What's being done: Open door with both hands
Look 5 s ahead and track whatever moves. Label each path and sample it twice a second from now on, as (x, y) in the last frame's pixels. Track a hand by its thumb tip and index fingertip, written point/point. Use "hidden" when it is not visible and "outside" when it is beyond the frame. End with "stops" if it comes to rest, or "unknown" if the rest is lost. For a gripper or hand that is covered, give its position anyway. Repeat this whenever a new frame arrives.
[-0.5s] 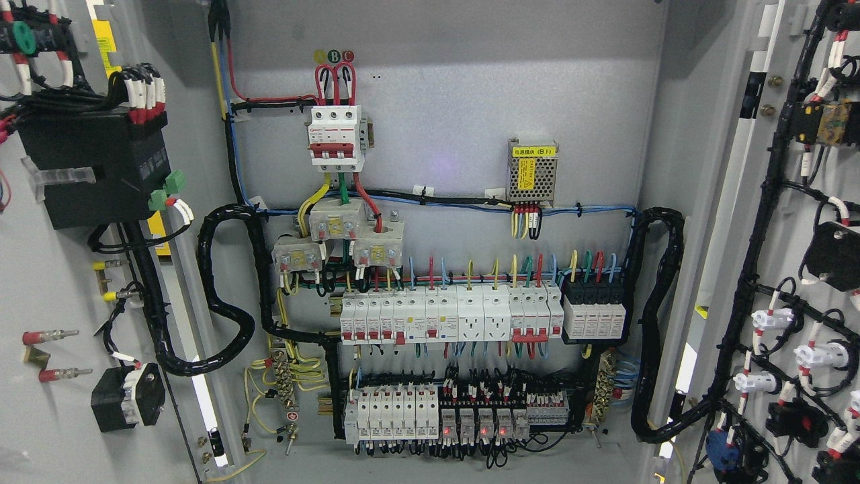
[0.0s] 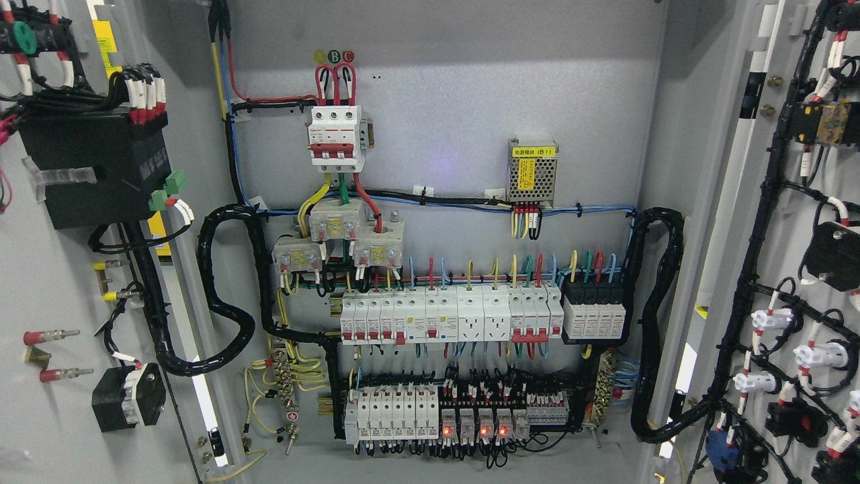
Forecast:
grey cabinet door with black meter: (91, 261) (91, 261) (91, 261) (87, 263) (83, 266) (79, 269) (77, 273) (74, 276) stops
right robot hand: outside outside (822, 456)/(778, 440) (826, 457)/(779, 434) (842, 460)/(797, 434) (857, 470)/(832, 437) outside outside outside outside outside

